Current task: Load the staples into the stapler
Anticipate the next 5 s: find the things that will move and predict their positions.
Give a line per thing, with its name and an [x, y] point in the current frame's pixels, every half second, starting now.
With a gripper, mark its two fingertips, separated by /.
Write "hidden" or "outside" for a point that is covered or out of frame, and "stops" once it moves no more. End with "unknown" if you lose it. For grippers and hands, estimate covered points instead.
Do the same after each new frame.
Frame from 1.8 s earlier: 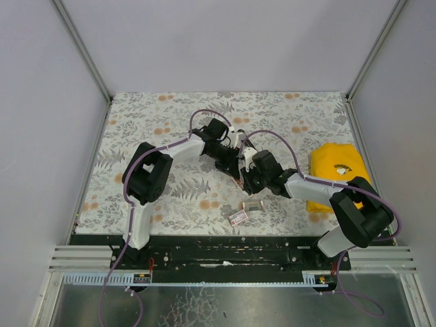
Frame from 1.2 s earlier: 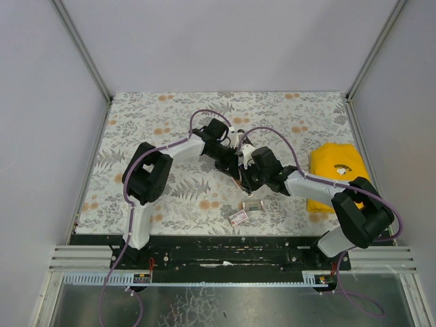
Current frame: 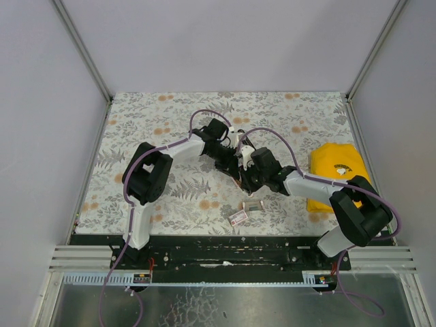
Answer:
robot's right gripper: [242, 186]/[243, 185] [242, 186]/[243, 185] [242, 186]/[244, 184] [243, 186]/[244, 185] [243, 187]/[245, 186] [243, 191]/[250, 186] [242, 186]/[251, 181] [246, 192]/[255, 188] stops

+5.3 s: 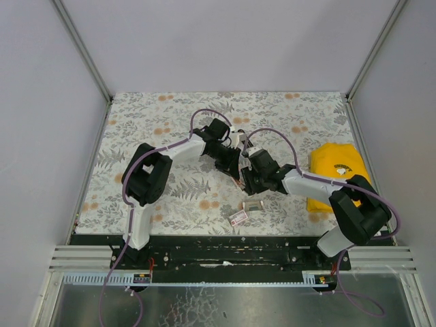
small pink stapler: [240, 185] [227, 176] [213, 165] stops
robot's left gripper: [236, 177]/[238, 177] [216, 162]/[217, 162] [204, 159]/[214, 158] [210, 148]/[222, 153] [252, 195]/[255, 199] [255, 206]/[256, 210] stops
robot's right gripper: [247, 190]/[255, 187] [244, 174]/[258, 169] [253, 195]/[266, 192] [261, 193]/[274, 194] [271, 191]/[283, 193] [270, 195]/[282, 198] [270, 195]/[282, 198] [269, 197]/[281, 199] [270, 196]/[281, 199] [265, 199]/[277, 201] [262, 201]/[273, 204]

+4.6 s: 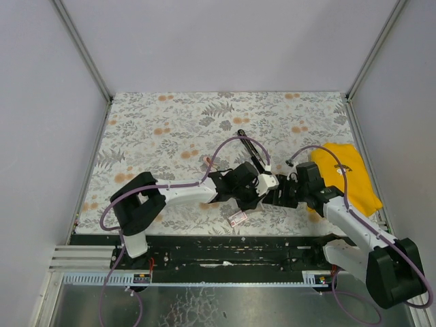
robot's left gripper: [255, 207]/[256, 208] [254, 208]/[255, 210] [254, 207]/[255, 211] [253, 207]/[256, 212] [255, 209]/[256, 210] [251, 198]/[252, 199] [250, 197]/[254, 202] [246, 198]/[249, 200] [246, 196]/[247, 197] [248, 196]/[248, 196] [250, 197]/[250, 197]

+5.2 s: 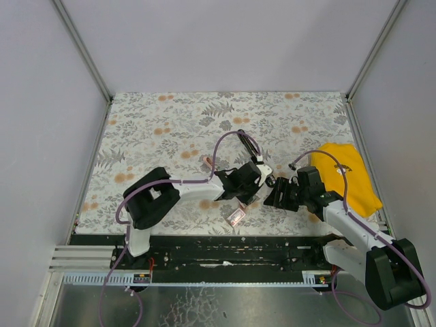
open cardboard staple tray: [249, 201] [245, 197] [245, 197] [246, 198] [248, 198] [251, 199] [250, 200] [251, 200] [258, 204] stops
robot's left gripper: [250, 198]/[250, 198] [246, 189]/[247, 189] [246, 187]/[248, 188] [245, 191]/[250, 194] [248, 193]/[249, 194] [251, 192]/[252, 192] [252, 192]/[252, 193] [254, 190]/[254, 190] [251, 196]/[252, 196] [241, 193]/[244, 193] [236, 185]/[243, 186]
robot's right gripper: [264, 202]/[275, 206] [263, 194]/[276, 197] [261, 185]/[273, 187] [262, 191]/[274, 193] [261, 189]/[272, 192] [256, 185]/[267, 191] [256, 193]/[260, 196] [259, 196]/[259, 196] [263, 196]/[273, 201] [261, 194]/[272, 200] [258, 191]/[268, 196]

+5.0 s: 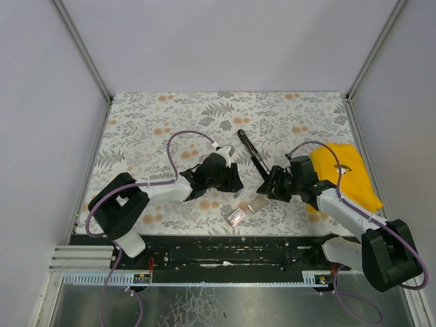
robot's left gripper: [236, 185]/[242, 186] [235, 193]/[242, 195] [234, 193]/[239, 195] [235, 194]/[238, 196] [235, 195]/[238, 196] [232, 198]/[234, 199] [230, 198]/[237, 201] [235, 196]/[240, 198] [236, 196]/[238, 197] [233, 198]/[235, 199] [225, 186]/[235, 189]
robot's right gripper: [257, 191]/[268, 196] [248, 188]/[259, 192] [241, 187]/[251, 190] [237, 188]/[246, 191] [237, 189]/[241, 190] [240, 186]/[243, 187] [243, 185]/[248, 187] [235, 184]/[244, 187] [236, 186]/[238, 187] [244, 181]/[246, 182] [243, 177]/[251, 179]

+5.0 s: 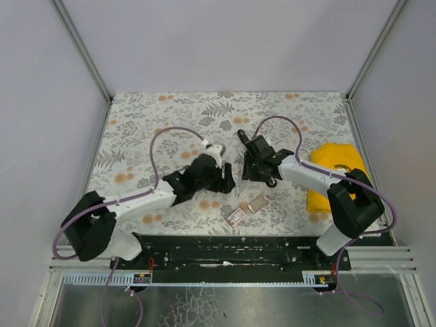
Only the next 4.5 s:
robot's left gripper: [222, 181]/[235, 184] [187, 138]/[206, 139] [183, 145]/[202, 144] [182, 147]/[200, 146] [195, 151]/[209, 150] [240, 153]/[253, 152] [246, 151]/[260, 149] [251, 151]/[257, 151] [246, 154]/[258, 154] [218, 121]/[232, 120]
robot's right gripper: [242, 178]/[251, 179] [234, 183]/[243, 184] [234, 186]/[239, 186] [237, 187]/[240, 187] [241, 164]/[244, 164] [271, 164]/[273, 165] [274, 168]/[277, 168] [270, 165]/[272, 165] [262, 168]/[265, 168] [256, 168]/[259, 168]

